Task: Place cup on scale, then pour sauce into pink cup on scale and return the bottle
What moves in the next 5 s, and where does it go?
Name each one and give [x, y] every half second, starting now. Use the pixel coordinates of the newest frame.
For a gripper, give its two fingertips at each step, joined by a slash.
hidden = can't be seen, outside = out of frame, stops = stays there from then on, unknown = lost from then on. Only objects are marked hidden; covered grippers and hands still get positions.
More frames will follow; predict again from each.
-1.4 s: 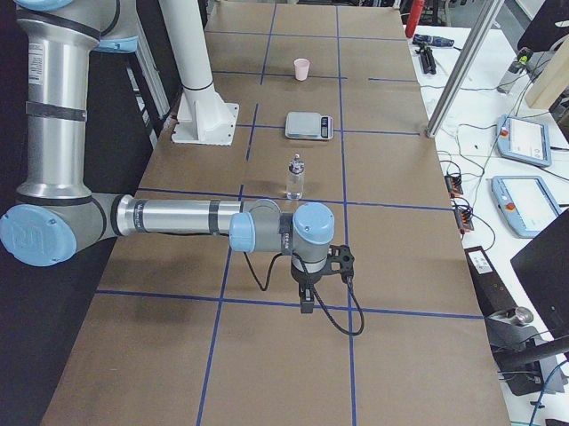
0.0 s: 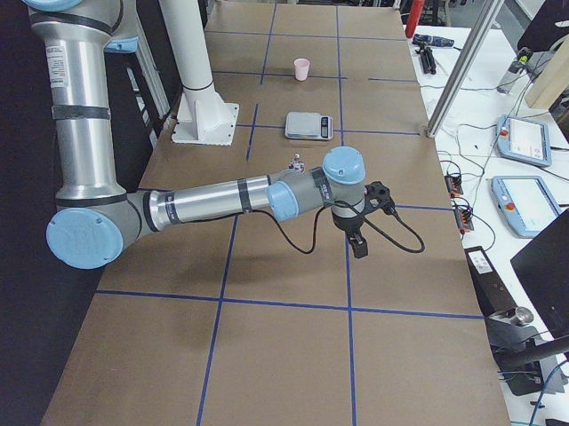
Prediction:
pink cup: [301, 69] [301, 69] [301, 69] [301, 69] [302, 69] [302, 69] [303, 69] [305, 73] [308, 82] [312, 90] [311, 99]
robot's left gripper: outside outside outside/[333, 3] [325, 20]/[322, 25] [312, 47]/[311, 52] [307, 58]/[305, 63] [307, 61]/[306, 64] [306, 62]/[306, 62] [314, 65]/[314, 65] [315, 80]/[314, 80] [311, 98]/[311, 98]
robot's right gripper: [344, 229]/[358, 254] [343, 223]/[357, 249] [340, 224]/[352, 250] [338, 225]/[349, 252] stops

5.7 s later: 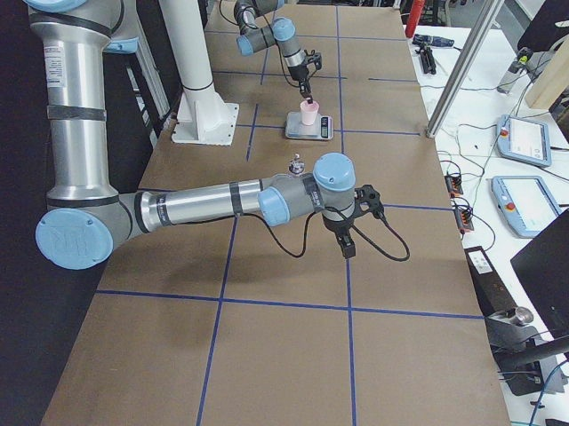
robot's left gripper: [311, 103]/[311, 104] [310, 95]/[309, 103] [314, 64]/[309, 73] [336, 22]/[327, 33] outside outside outside outside outside stops
robot's right gripper: [335, 227]/[347, 253] [335, 226]/[347, 252] [334, 219]/[345, 245] [327, 178]/[333, 202] [310, 145]/[312, 167] [290, 137]/[291, 156] [284, 148]/[284, 167] [292, 160]/[292, 179] [294, 166]/[294, 185] [297, 170]/[297, 188] [298, 171]/[299, 189]

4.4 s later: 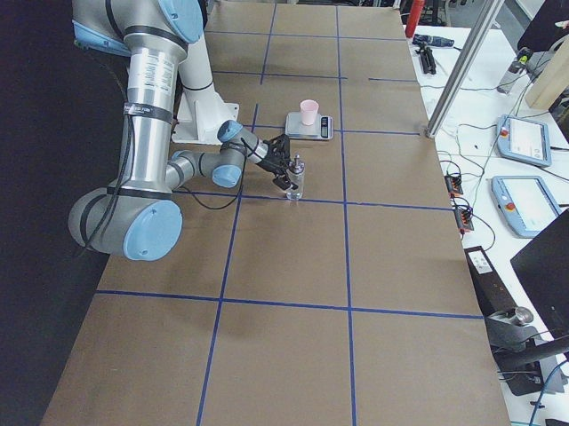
clear glass sauce bottle: [295, 179] [296, 179] [298, 177] [301, 171] [304, 165] [310, 154] [319, 135] [326, 119] stops
robot's right gripper: [297, 169]/[297, 188] [298, 171]/[298, 189] [299, 174]/[299, 192] [302, 176]/[302, 189] [304, 167]/[307, 178] [315, 151]/[320, 160] [328, 136]/[333, 142] [328, 126]/[333, 127] [325, 127]/[330, 122] [326, 129]/[331, 119] [329, 129]/[333, 117]

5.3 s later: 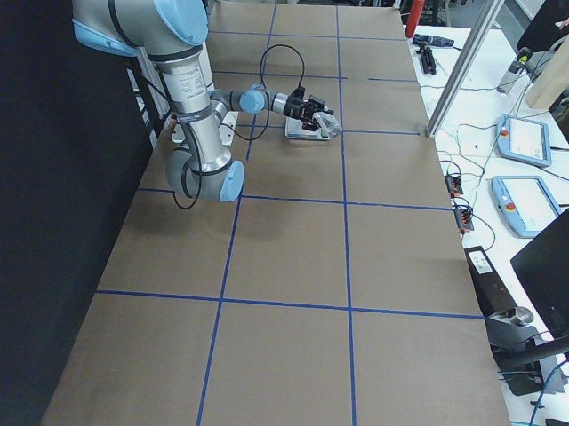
clear glass sauce bottle: [325, 122] [326, 120] [326, 119] [327, 119] [327, 119] [327, 119] [327, 119] [327, 117] [326, 115] [325, 112] [321, 106]
robot's right gripper: [330, 128]/[334, 115] [331, 126]/[335, 113] [332, 126]/[335, 112] [332, 125]/[335, 112] [332, 125]/[335, 111] [332, 125]/[335, 111] [332, 125]/[335, 111] [332, 125]/[335, 111] [332, 123]/[335, 109] [330, 120]/[334, 111] [325, 115]/[329, 113]

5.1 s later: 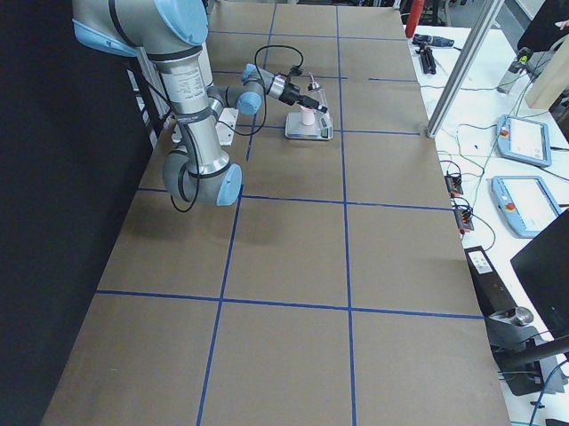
clear glass sauce bottle: [320, 104] [319, 111] [316, 122] [309, 147] [304, 170] [302, 173] [301, 174] stops
robot's right gripper: [324, 111]/[327, 111] [325, 110]/[328, 115] [321, 125]/[321, 133] [313, 148]/[313, 160] [309, 169]/[308, 181] [307, 173]/[306, 184] [306, 174]/[305, 185] [305, 177]/[304, 188] stops

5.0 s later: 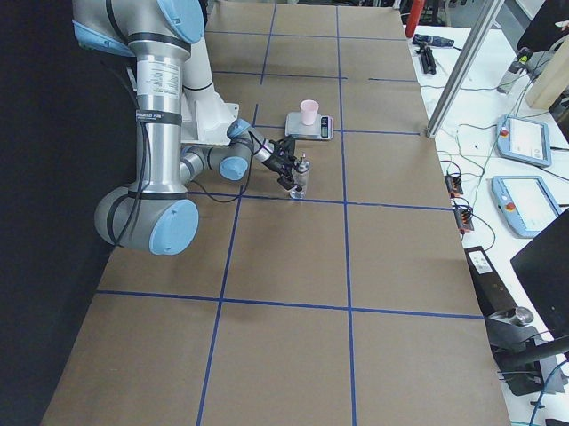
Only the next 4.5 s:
robot's right gripper: [303, 173]/[301, 190] [293, 175]/[292, 191] [281, 178]/[281, 194] [275, 189]/[276, 206] [287, 229]/[292, 249] [292, 269]/[300, 295] [307, 278]/[316, 306] [319, 281]/[327, 312] [301, 289]/[303, 322] [305, 284]/[308, 317]

